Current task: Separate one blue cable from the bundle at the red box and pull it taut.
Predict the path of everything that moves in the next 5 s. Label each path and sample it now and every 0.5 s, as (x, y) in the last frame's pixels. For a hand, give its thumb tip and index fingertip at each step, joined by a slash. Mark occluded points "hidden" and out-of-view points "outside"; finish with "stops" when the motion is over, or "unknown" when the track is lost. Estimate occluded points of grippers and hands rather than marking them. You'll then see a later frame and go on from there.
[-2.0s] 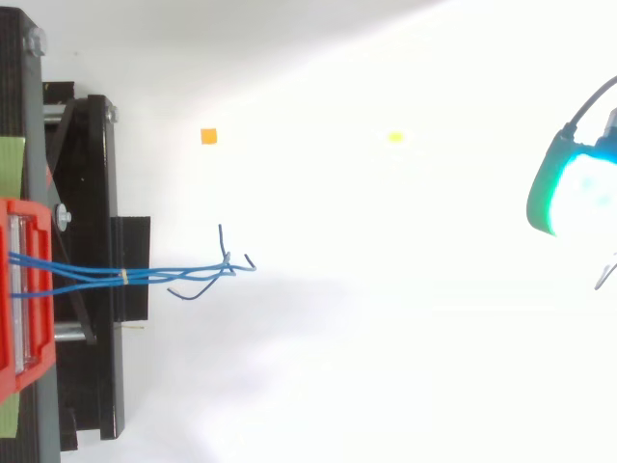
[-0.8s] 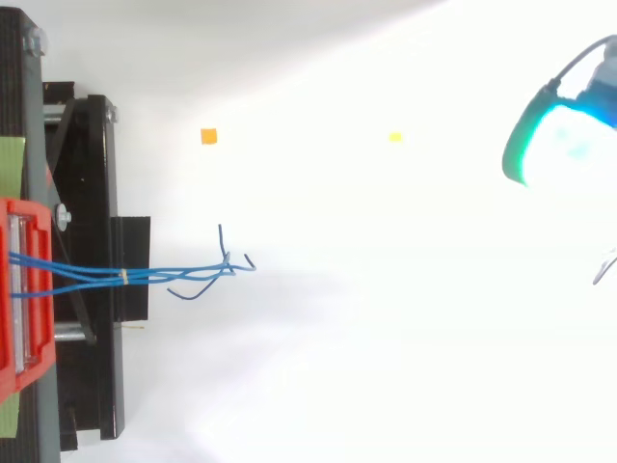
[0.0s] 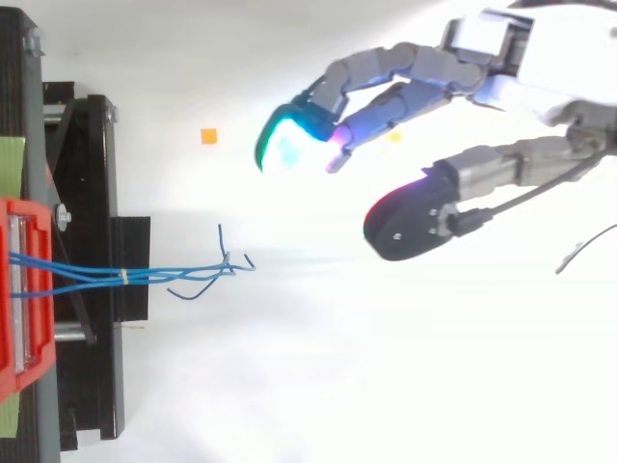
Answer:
robot hand: (366, 234)/(276, 176) (302, 232)/(234, 168) (172, 297)/(127, 237) (165, 317)/(125, 271) (159, 336)/(123, 306) (155, 348)/(122, 328) (158, 325)/(126, 306) (161, 329)/(125, 310) (164, 340)/(124, 320) (167, 316)/(131, 299) (165, 322)/(128, 307)

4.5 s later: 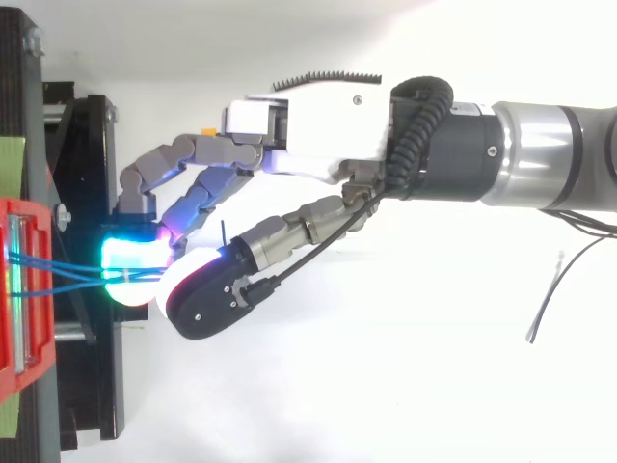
blue cable bundle: (132, 273) (133, 272) (134, 271) (134, 270) (133, 270) (133, 267) (134, 261) (133, 256) (132, 268) (131, 287) (132, 287)
robot hand: (167, 316)/(131, 299) (165, 322)/(128, 307) (162, 328)/(126, 316) (164, 327)/(127, 314) (166, 324)/(130, 309) (167, 319)/(132, 305) (166, 310)/(133, 300) (164, 291)/(136, 284) (161, 296)/(132, 288) (162, 325)/(122, 308) (154, 341)/(110, 322)

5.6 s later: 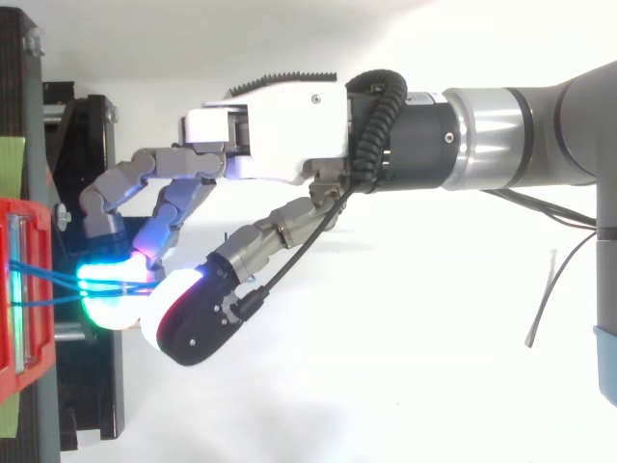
robot hand: (157, 344)/(115, 323) (167, 354)/(120, 327) (170, 341)/(120, 317) (170, 335)/(123, 315) (165, 335)/(126, 319) (152, 320)/(128, 321) (163, 335)/(134, 325) (177, 352)/(137, 328) (175, 350)/(141, 329) (169, 347)/(149, 326) (194, 365)/(155, 327)

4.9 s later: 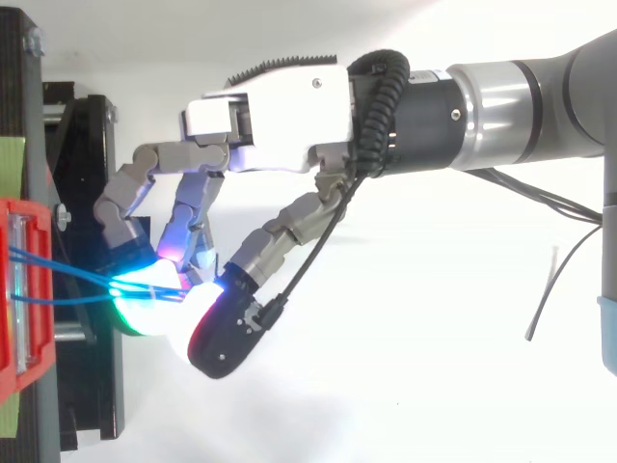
blue cable bundle: (140, 287) (141, 290) (143, 289) (144, 290) (144, 290) (145, 288) (149, 285) (149, 288) (150, 289) (151, 287) (150, 278)
robot hand: (188, 360)/(155, 327) (190, 359)/(157, 328) (173, 342)/(159, 328) (171, 345)/(162, 327) (192, 363)/(166, 326) (173, 338)/(171, 326) (181, 346)/(179, 318) (199, 360)/(176, 326) (189, 347)/(170, 330) (171, 327)/(164, 333) (189, 325)/(160, 321)

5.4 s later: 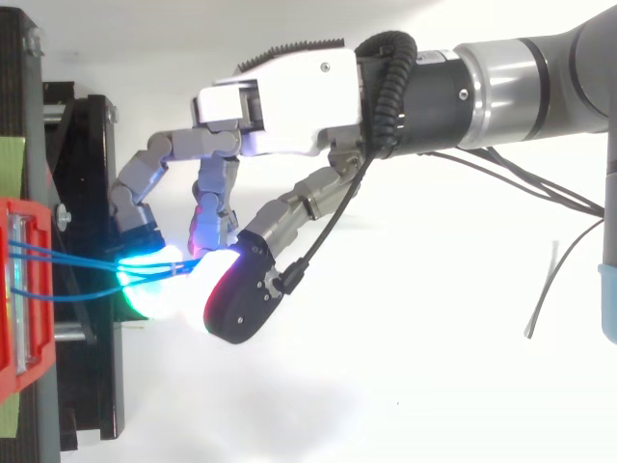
robot hand: (204, 323)/(156, 312) (204, 317)/(154, 301) (204, 302)/(153, 287) (198, 311)/(157, 295) (194, 328)/(156, 310) (186, 331)/(157, 314) (185, 319)/(156, 308) (178, 319)/(159, 311) (200, 339)/(169, 316) (189, 326)/(175, 316) (199, 335)/(177, 315)

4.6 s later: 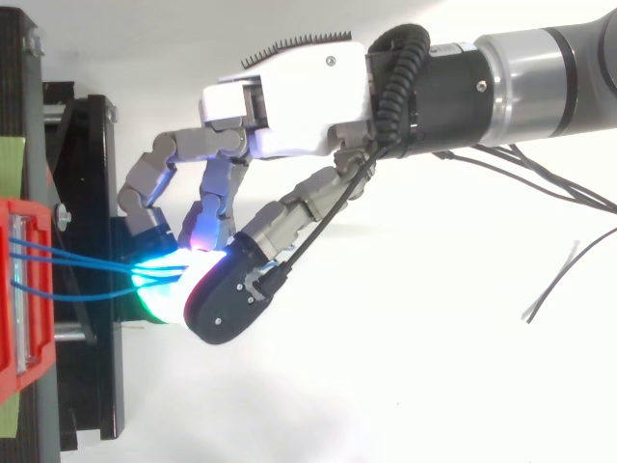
robot hand: (185, 322)/(176, 315) (202, 339)/(177, 315) (172, 308)/(178, 315) (190, 326)/(185, 313) (194, 329)/(186, 314) (179, 323)/(179, 317) (199, 342)/(180, 317) (173, 316)/(180, 317) (171, 314)/(183, 316) (179, 314)/(186, 315) (183, 308)/(188, 314)

